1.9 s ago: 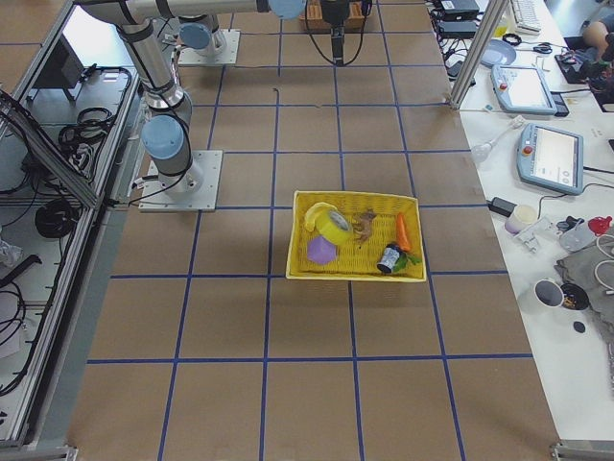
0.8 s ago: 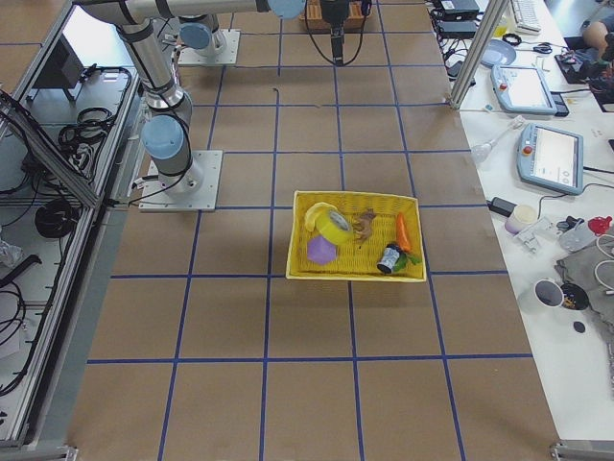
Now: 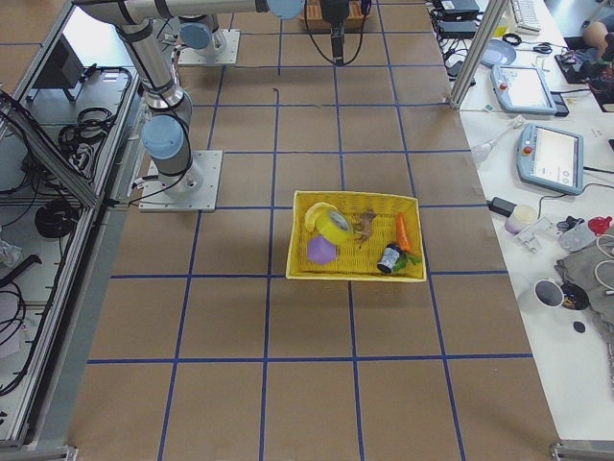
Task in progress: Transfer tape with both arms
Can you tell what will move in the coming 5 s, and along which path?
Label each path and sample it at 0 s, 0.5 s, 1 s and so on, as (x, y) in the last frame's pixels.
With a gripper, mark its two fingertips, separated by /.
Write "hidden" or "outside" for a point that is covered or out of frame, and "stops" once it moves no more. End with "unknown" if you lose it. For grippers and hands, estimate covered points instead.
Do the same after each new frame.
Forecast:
yellow tape roll: (334, 227) (334, 227) (334, 227) (334, 227) (334, 227) (334, 227) (333, 227) (333, 227) (332, 227) (335, 224) (356, 194)
robot's right gripper: (341, 45)/(341, 65) (340, 46)/(339, 65) (339, 46)/(338, 65) (338, 47)/(337, 67) (337, 52)/(336, 71) (349, 92)/(347, 114) (335, 169)/(343, 195) (319, 193)/(329, 218) (315, 201)/(335, 221) (315, 211)/(324, 221) (334, 204)/(339, 209)

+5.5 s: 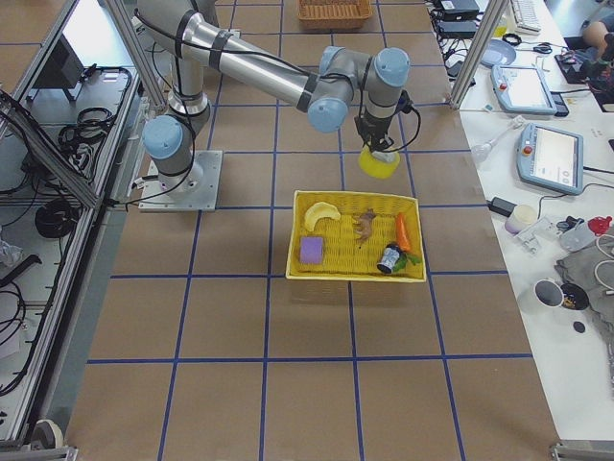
yellow tape roll: (379, 161) (383, 115) (380, 93) (372, 88) (367, 99) stops
robot's left gripper: outside outside outside outside outside outside outside (357, 11)/(361, 22) (364, 45)/(371, 56) (364, 80)/(372, 91) (365, 90)/(369, 99)
robot's right gripper: (367, 144)/(372, 149) (377, 94)/(380, 98) (370, 76)/(373, 80) (362, 78)/(366, 81) (360, 86)/(364, 89) (358, 79)/(371, 91) (363, 66)/(379, 80) (378, 72)/(393, 87) (385, 82)/(399, 99) (382, 85)/(395, 102) (362, 82)/(372, 102)

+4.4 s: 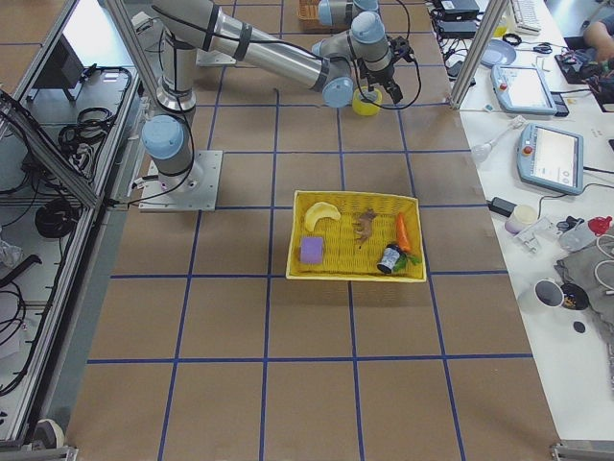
yellow tape roll: (366, 101) (367, 97) (367, 94) (366, 71) (365, 35) hidden hidden hidden hidden hidden hidden
robot's left gripper: (364, 77)/(372, 89) (365, 90)/(369, 100) (366, 89)/(367, 92) (366, 67)/(367, 70) (362, 25)/(363, 28) outside outside outside (338, 0)/(337, 2) outside/(342, 3) outside
robot's right gripper: (383, 85)/(397, 102) (366, 82)/(376, 102) (339, 71)/(345, 91) (334, 59)/(337, 78) stops

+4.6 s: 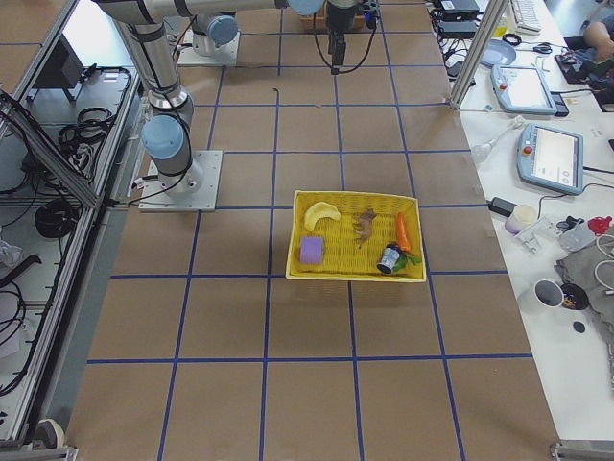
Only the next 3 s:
robot's left gripper: outside/(342, 1) outside outside outside outside outside outside

